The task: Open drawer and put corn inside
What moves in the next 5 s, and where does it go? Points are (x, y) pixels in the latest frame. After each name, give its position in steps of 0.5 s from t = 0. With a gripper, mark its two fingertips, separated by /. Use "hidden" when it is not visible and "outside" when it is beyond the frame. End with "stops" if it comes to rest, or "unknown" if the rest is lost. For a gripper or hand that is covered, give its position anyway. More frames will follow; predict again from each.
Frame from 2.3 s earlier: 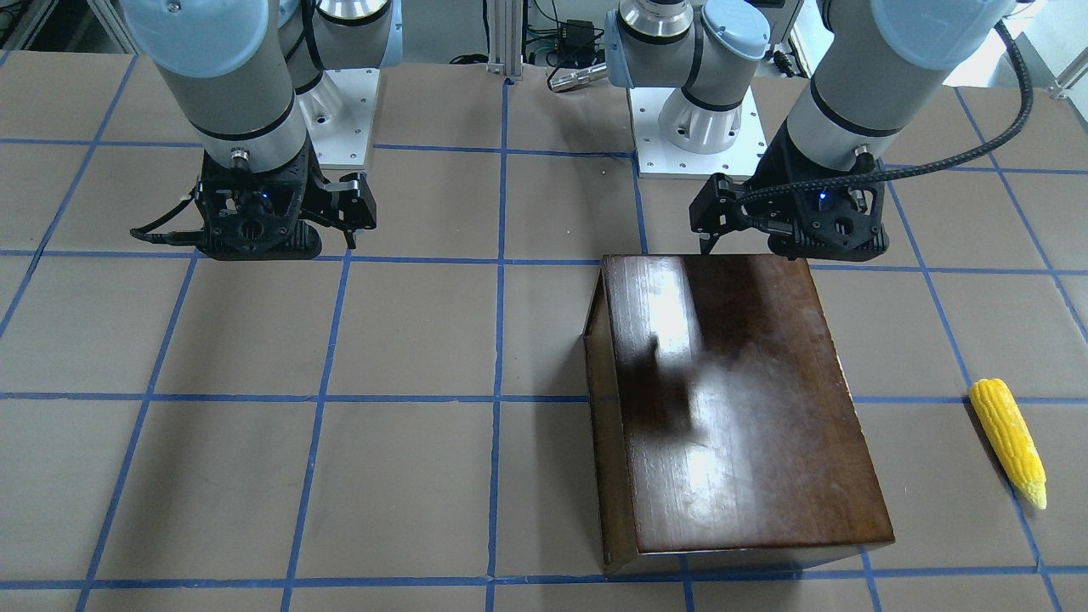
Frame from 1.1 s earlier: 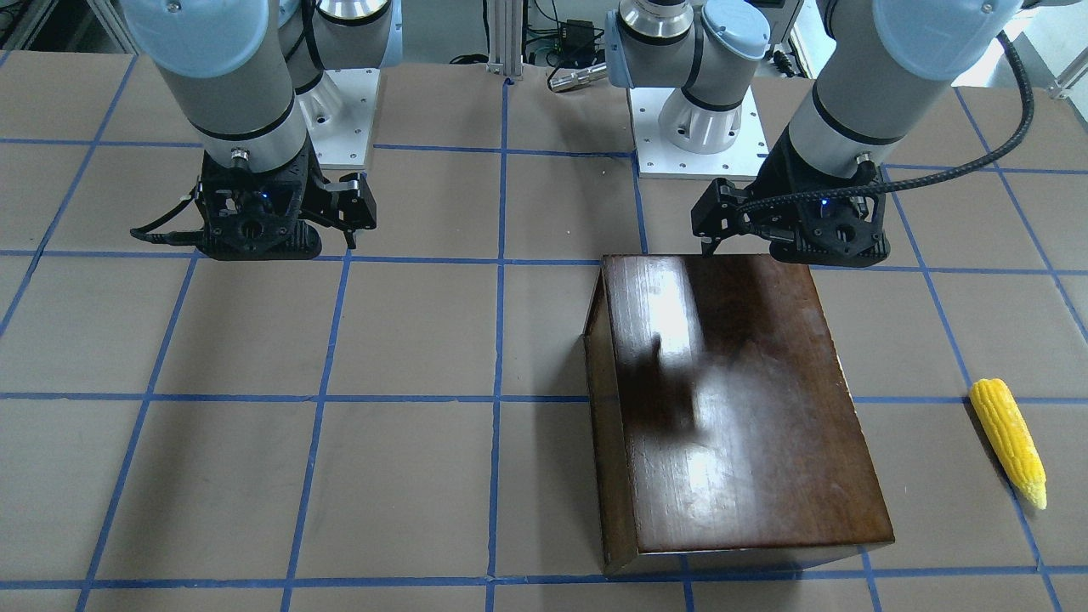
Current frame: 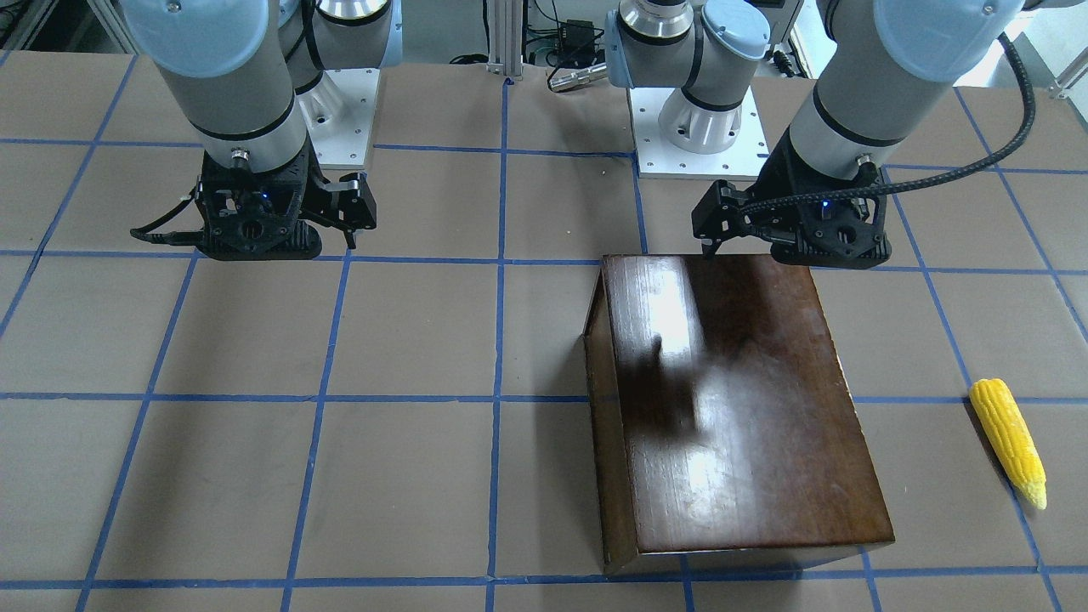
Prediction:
robot's left gripper: (784, 259)/(707, 254) (787, 261)/(709, 256) (822, 273)/(745, 273) (900, 286)/(823, 288) (969, 310)/(895, 305) (992, 350)/(924, 338) (974, 387)/(913, 372) (940, 404)/(886, 389) (905, 411)/(858, 398) (888, 412)/(844, 400) (881, 412)/(838, 402)

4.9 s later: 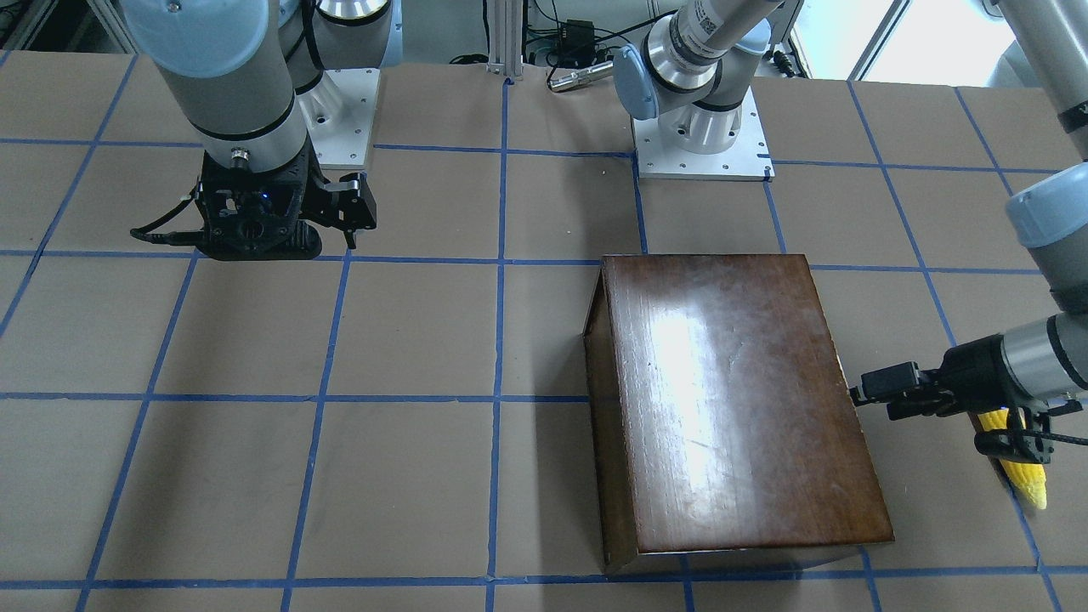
light wooden drawer with dark front: hidden hidden hidden hidden hidden (770, 403) (776, 403) (783, 404) (790, 405) (803, 405) (817, 406)
robot's left gripper: (883, 412)/(840, 401) (875, 415)/(834, 405) (869, 415)/(829, 405) (864, 415)/(824, 405) (870, 417)/(829, 408) (881, 415)/(839, 406) (892, 417)/(850, 408) (902, 416)/(860, 408) (909, 419)/(867, 410) (931, 421)/(887, 413) (941, 422)/(898, 413)

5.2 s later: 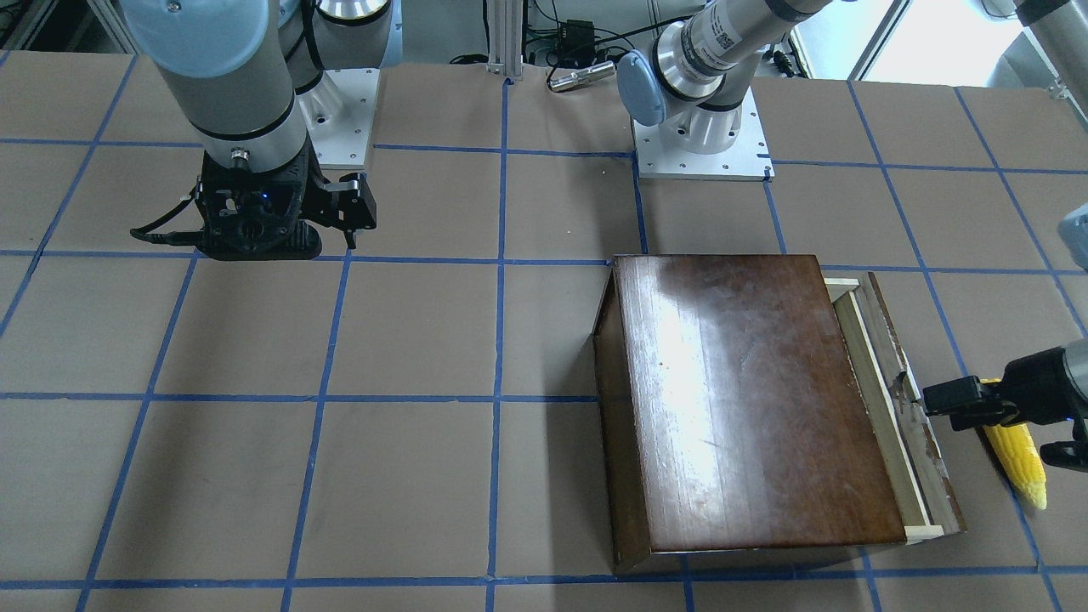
light wooden drawer with dark front: (821, 406) (833, 406) (843, 406) (851, 406) (858, 406) stops
robot's left gripper: (946, 423)/(902, 414) (960, 421)/(914, 411) (973, 421)/(927, 411) (987, 425)/(940, 415) (992, 424)/(944, 413) (1026, 424)/(973, 413) (1072, 409)/(1016, 406) (1081, 401)/(1024, 405) (1062, 407)/(1005, 414) (1040, 416)/(986, 421) (1023, 422)/(975, 427)

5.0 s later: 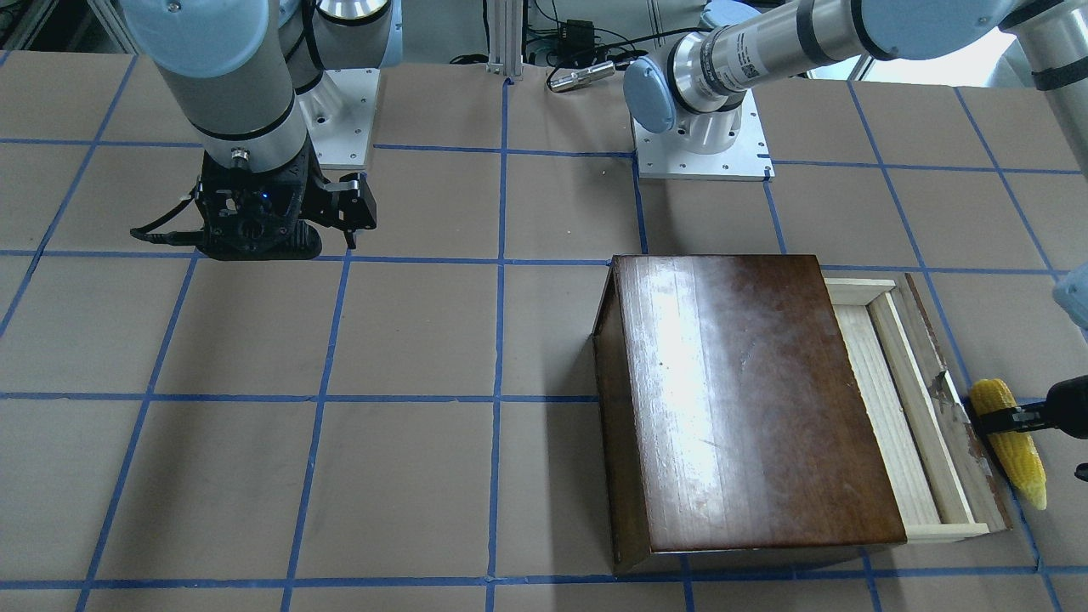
yellow corn cob: (1008, 442) (1032, 446) (1051, 446) (1059, 436) (1017, 433) (945, 430) (900, 424) (890, 427) stops
robot's left gripper: (1023, 423)/(975, 428) (1014, 428)/(989, 430) (1058, 434)/(1030, 435) (1079, 426)/(1055, 425) (1020, 415)/(997, 413) (927, 406)/(908, 405) (890, 406)/(872, 405) (883, 408)/(866, 407) (898, 406)/(852, 404) (914, 395)/(855, 393) (946, 378)/(881, 375)

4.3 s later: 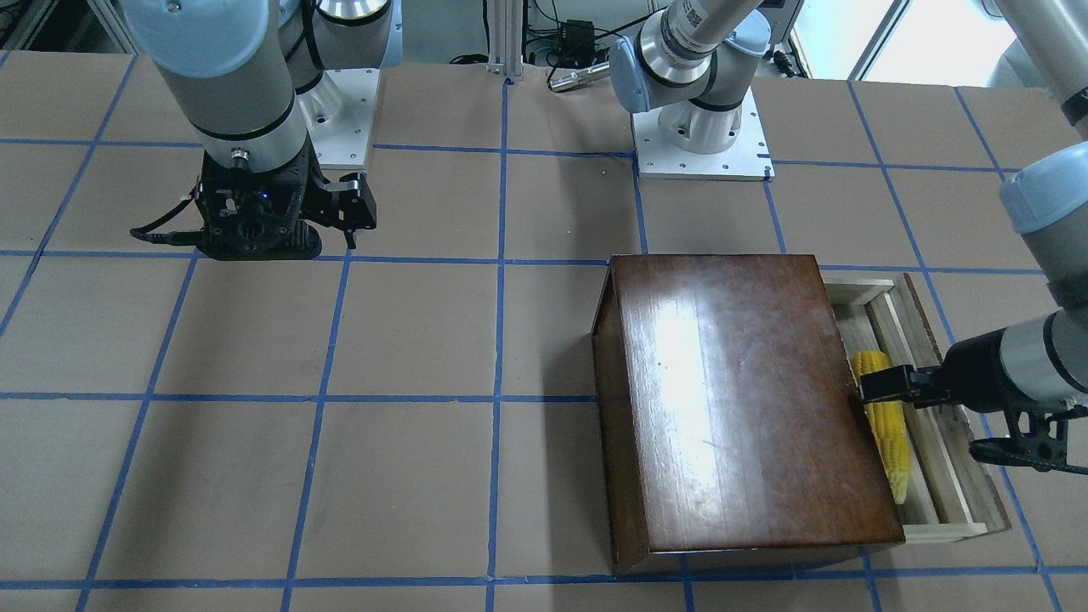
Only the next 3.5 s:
robot's left gripper: (908, 400)/(850, 397) (930, 386)/(869, 383) (956, 368)/(882, 364) (881, 343)/(794, 332) (807, 317)/(723, 308) (766, 282)/(689, 271) (769, 261)/(692, 251) (774, 260)/(696, 251)

